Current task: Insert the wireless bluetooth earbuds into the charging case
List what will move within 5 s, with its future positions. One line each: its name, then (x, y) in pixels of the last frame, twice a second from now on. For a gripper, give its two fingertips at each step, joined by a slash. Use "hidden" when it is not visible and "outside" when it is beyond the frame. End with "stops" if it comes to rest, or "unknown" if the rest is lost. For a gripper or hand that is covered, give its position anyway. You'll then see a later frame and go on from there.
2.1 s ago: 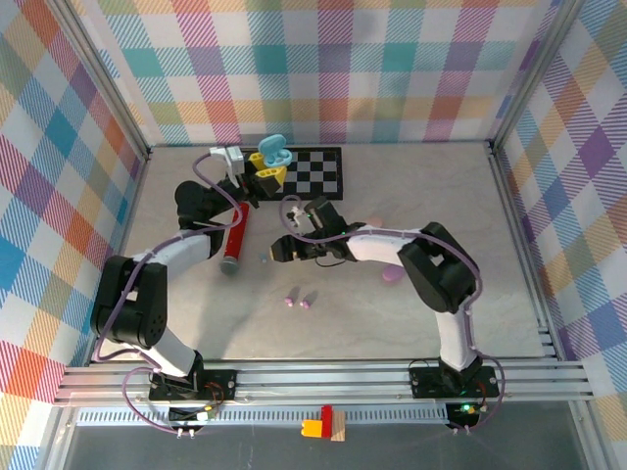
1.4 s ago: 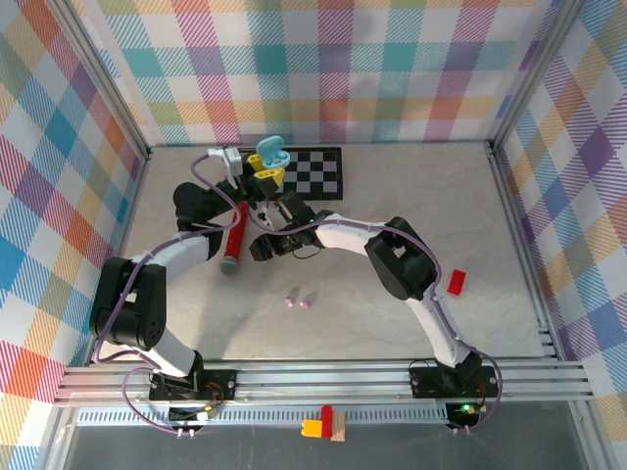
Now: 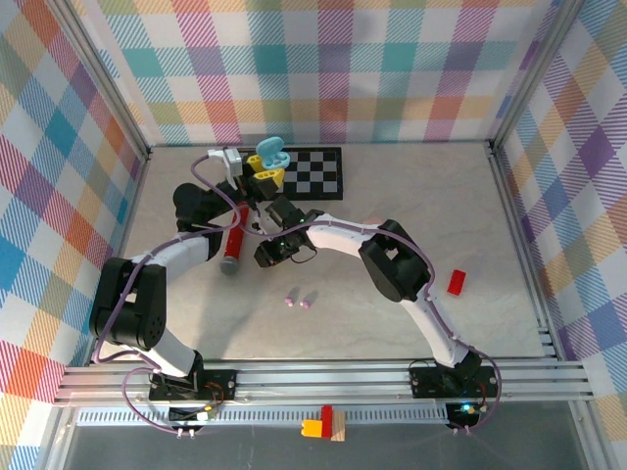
blue charging case: (273, 154) (270, 161) (267, 168) (274, 178) (283, 188) (292, 199) (293, 199) (295, 199) (298, 201) (297, 195) (297, 190)
robot's left gripper: (276, 158)/(281, 168) (272, 160)/(279, 169) (267, 169)/(276, 177) (289, 194)/(298, 204) (294, 201)/(303, 211) (295, 201)/(304, 211) (296, 202)/(304, 212) (298, 204)/(306, 214) (299, 203)/(307, 213) (297, 195)/(305, 205) (298, 187)/(306, 197)
robot's right gripper: (258, 264)/(263, 261) (283, 264)/(288, 262) (314, 234)/(320, 233) (311, 202)/(318, 200) (293, 198)/(299, 195) (290, 203)/(296, 200) (289, 206)/(299, 201) (294, 193)/(304, 188) (288, 184)/(297, 180) (303, 185)/(321, 182) (301, 181)/(308, 191)

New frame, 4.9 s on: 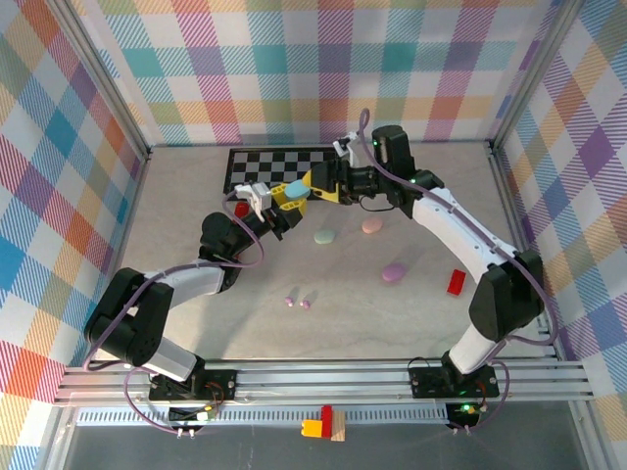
blue charging case: (297, 190) (296, 189) (305, 196) (327, 215) (349, 233) hidden hidden hidden hidden (356, 239) hidden
purple charging case: (394, 272) (394, 272) (394, 272) (394, 272) (394, 272) (394, 272) (394, 272) (394, 272) (394, 272) (391, 268) (378, 248)
robot's left gripper: (298, 189)/(305, 199) (298, 186)/(306, 195) (296, 183)/(315, 210) (292, 208)/(312, 234) (287, 224)/(308, 247) (294, 219)/(319, 241) (362, 247)/(379, 273) (385, 257)/(398, 281) (391, 268)/(398, 282) (387, 272)/(392, 282) (370, 242)/(375, 252)
robot's right gripper: (304, 183)/(315, 191) (298, 184)/(302, 192) (309, 190)/(312, 195) (342, 209)/(346, 213) (348, 228)/(355, 235) (366, 227)/(385, 239) (429, 231)/(446, 252) (433, 241)/(448, 262) (433, 241)/(448, 263) (434, 241)/(448, 262) (415, 231)/(426, 250)

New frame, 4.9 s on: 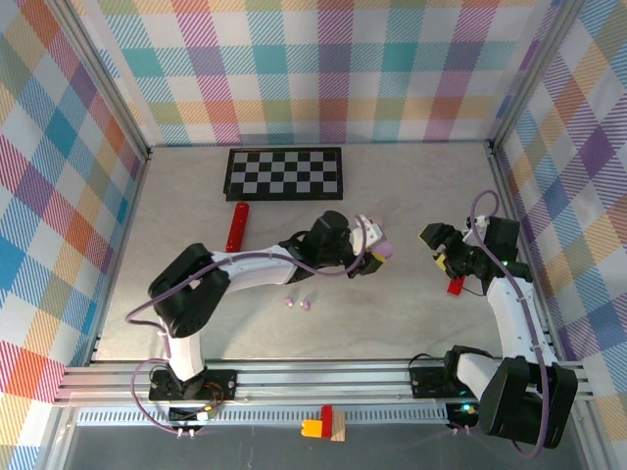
purple charging case: (382, 251) (360, 236) (350, 231) (351, 229) (355, 215) (361, 197) (362, 192) (362, 193) (361, 195) (361, 197) (359, 201)
robot's left gripper: (377, 248)/(382, 259) (350, 227)/(355, 238) (347, 230)/(352, 242) (345, 225)/(352, 242) (333, 204)/(349, 232) (347, 194)/(357, 223) (362, 193)/(369, 221) (363, 190)/(370, 215) (363, 191)/(369, 214) (364, 193)/(369, 211) (365, 196)/(368, 210)
robot's right gripper: (421, 235)/(433, 254) (374, 225)/(380, 240) (351, 223)/(355, 232) (352, 226)/(353, 230) (363, 209)/(363, 213) (369, 188)/(368, 193) (371, 185)/(369, 190) (370, 186)/(369, 192) (369, 189)/(368, 194) (368, 191)/(368, 196) (369, 188)/(367, 202)

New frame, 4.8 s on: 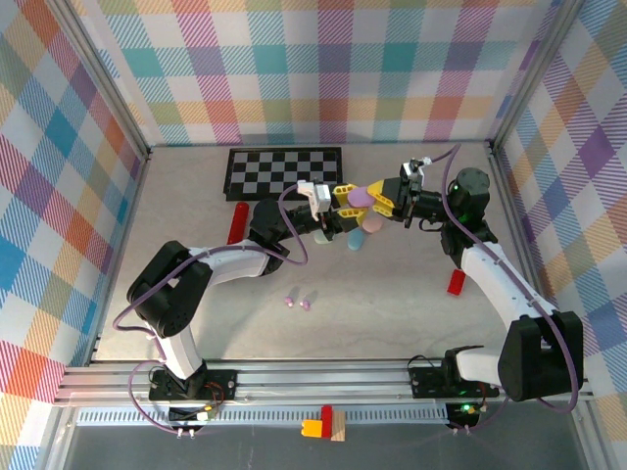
purple charging case: (361, 198) (356, 206) (351, 213) (346, 221) (343, 221) (341, 222) (340, 223) (339, 221) (339, 219) stops
robot's left gripper: (364, 195)/(368, 209) (360, 203)/(363, 217) (351, 219)/(351, 232) (349, 221)/(350, 234) (347, 224)/(348, 237) (345, 227)/(346, 240) (344, 230)/(343, 243) (344, 221)/(343, 247) (346, 222)/(346, 241) stops
robot's right gripper: (368, 192)/(367, 197) (374, 182)/(379, 197) (352, 226)/(370, 206) (348, 229)/(368, 205) (351, 210)/(375, 188) (347, 211)/(364, 193) (345, 218)/(346, 216) (346, 217)/(346, 215) (345, 211)/(345, 210) (342, 214)/(343, 213) (340, 216)/(345, 209)

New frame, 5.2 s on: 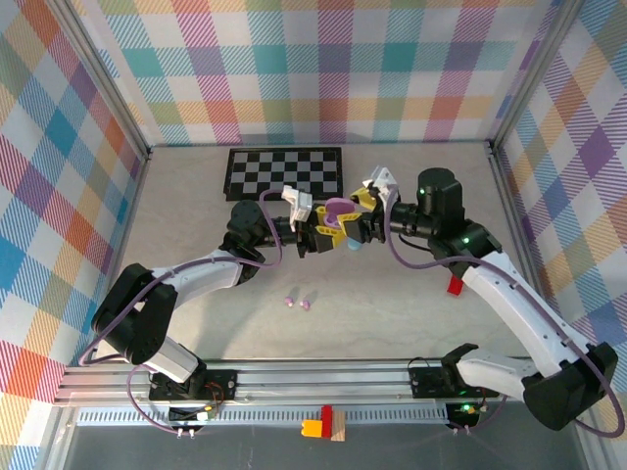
purple charging case: (339, 213) (316, 200) (303, 189) (282, 177) (280, 175) (277, 173) (276, 172) (276, 172) (276, 174) (283, 184) (301, 202)
robot's left gripper: (344, 219)/(345, 231) (322, 204)/(326, 214) (308, 192)/(313, 203) (288, 181)/(294, 190) (282, 175)/(288, 185) (282, 175)/(288, 184) (282, 175)/(288, 184) (282, 175)/(288, 185) (280, 176)/(287, 185) (283, 183)/(289, 193) (304, 205)/(310, 217)
robot's right gripper: (339, 218)/(350, 200) (363, 231)/(378, 225) (319, 283)/(333, 284) (287, 287)/(299, 286) (278, 295)/(290, 292) (280, 301)/(290, 298) (282, 303)/(289, 301) (285, 301)/(289, 299) (329, 269)/(333, 269) (353, 259)/(358, 259) (334, 215)/(339, 214)

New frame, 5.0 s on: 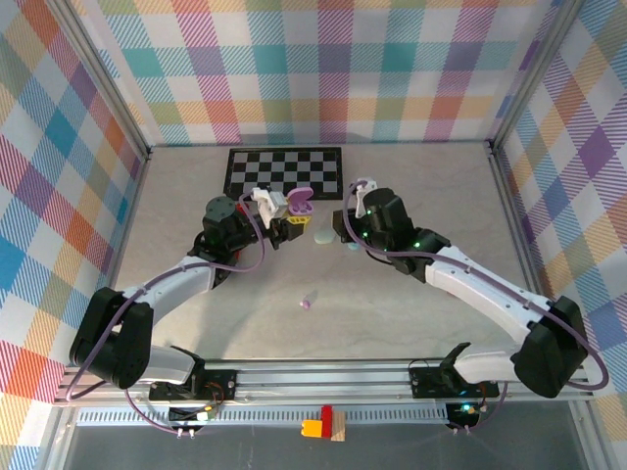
purple charging case: (301, 202) (310, 206) (316, 206) (312, 197) (300, 183) (293, 172) stops
robot's left gripper: (304, 205)/(310, 216) (316, 212)/(321, 223) (319, 212)/(324, 223) (320, 205)/(326, 217) (311, 191)/(317, 202) (297, 173)/(304, 183) stops
robot's right gripper: (335, 215)/(340, 215) (315, 204)/(319, 202) (310, 209)/(314, 208) (307, 208)/(316, 205) (323, 213)/(337, 208) (313, 281)/(327, 279) (297, 301)/(309, 300) (300, 306)/(307, 306) (310, 299)/(314, 299) (351, 279)/(357, 281) (342, 283)/(354, 286)

